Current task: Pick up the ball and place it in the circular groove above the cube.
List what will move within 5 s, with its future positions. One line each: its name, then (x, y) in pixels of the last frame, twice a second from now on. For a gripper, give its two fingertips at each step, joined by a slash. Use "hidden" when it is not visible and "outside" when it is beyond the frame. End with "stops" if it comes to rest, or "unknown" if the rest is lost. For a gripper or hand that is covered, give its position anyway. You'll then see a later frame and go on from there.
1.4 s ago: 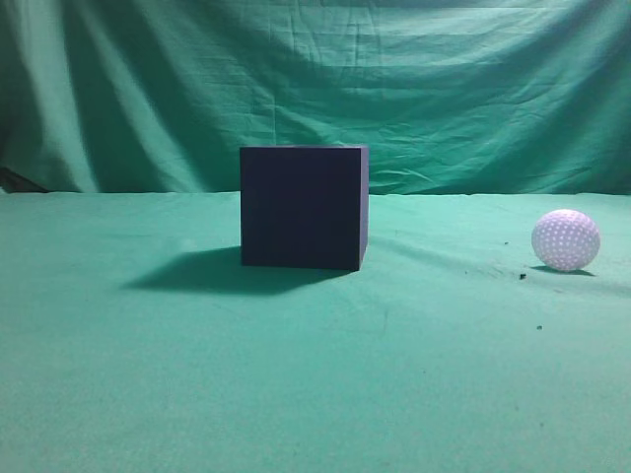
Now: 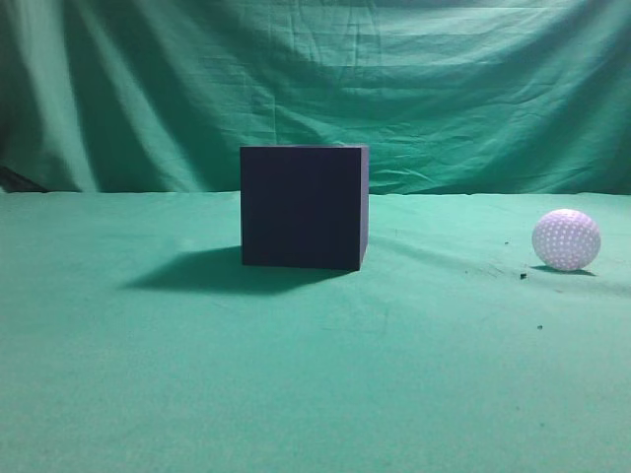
white dimpled ball: (566, 239) (566, 239) (566, 239) (566, 239) (566, 239) (566, 239) (553, 203) (420, 101) (311, 82) (309, 133) (310, 146)
robot's right gripper: outside outside outside outside (594, 165)/(600, 164) (530, 242)/(589, 231) (539, 253)/(571, 247) (399, 67)/(432, 71) (288, 100)/(323, 103) (287, 128)/(329, 127) (307, 90)/(348, 92)

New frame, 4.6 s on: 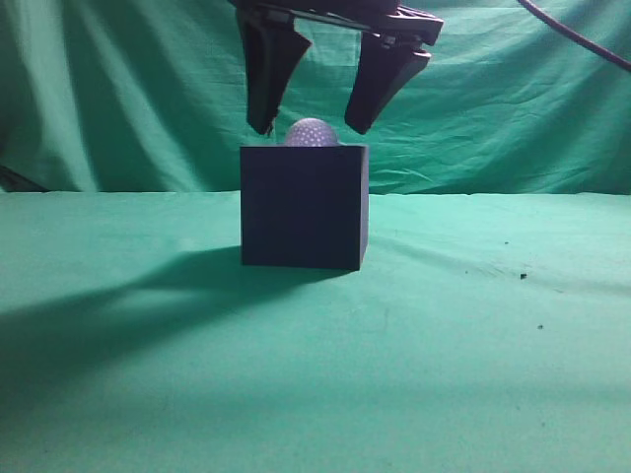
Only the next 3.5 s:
robot's right gripper: (276, 128)/(338, 127) (346, 41)/(355, 43) outside outside stops

